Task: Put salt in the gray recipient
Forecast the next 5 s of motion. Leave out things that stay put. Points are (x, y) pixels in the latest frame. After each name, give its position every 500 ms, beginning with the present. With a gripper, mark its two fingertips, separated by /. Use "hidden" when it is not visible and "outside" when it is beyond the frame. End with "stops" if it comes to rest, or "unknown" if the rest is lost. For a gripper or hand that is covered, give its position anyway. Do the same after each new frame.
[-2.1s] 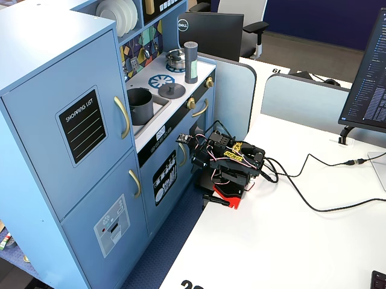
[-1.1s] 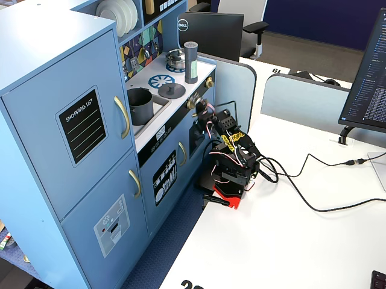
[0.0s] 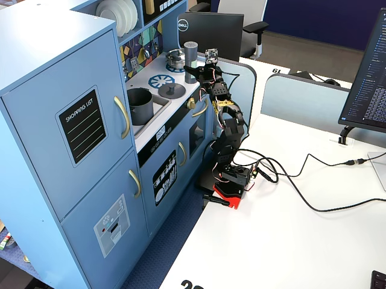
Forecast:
gray salt shaker: (191, 63) (191, 63) (189, 60) (182, 50) (161, 58) (133, 81) (132, 80) (131, 80) (130, 78) stops
black robot gripper: (184, 67)/(200, 66) (178, 65)/(194, 61) (178, 59)/(191, 57) (172, 46)/(184, 47) (151, 49)/(161, 58) (125, 67)/(128, 85) (124, 66)/(126, 85) (123, 66)/(125, 84) (122, 65)/(124, 84) (121, 62)/(124, 81) (121, 61)/(123, 81)

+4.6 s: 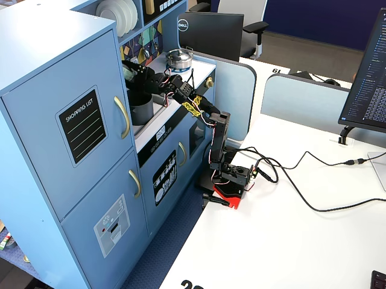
gray salt shaker: (129, 75) (128, 77) (129, 78) (134, 76) (159, 58) (189, 48) (189, 53) (190, 59) (191, 61) stops
black robot gripper: (121, 61)/(124, 81) (121, 61)/(123, 81) (121, 64)/(124, 83) (126, 64)/(130, 80) (150, 49)/(160, 57) (179, 46)/(192, 45) (179, 52)/(192, 50) (180, 57)/(193, 56) (181, 60)/(194, 58) (180, 63)/(194, 61) (177, 66)/(195, 63)

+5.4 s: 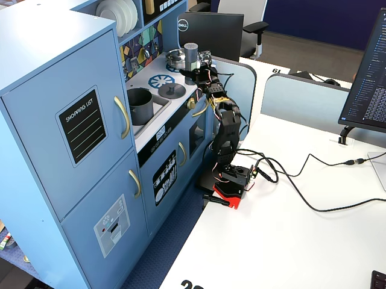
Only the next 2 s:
black robot gripper: (179, 70)/(196, 67) (183, 118)/(193, 119) (185, 161)/(190, 160) (192, 173)/(194, 172) (191, 172)/(194, 172)

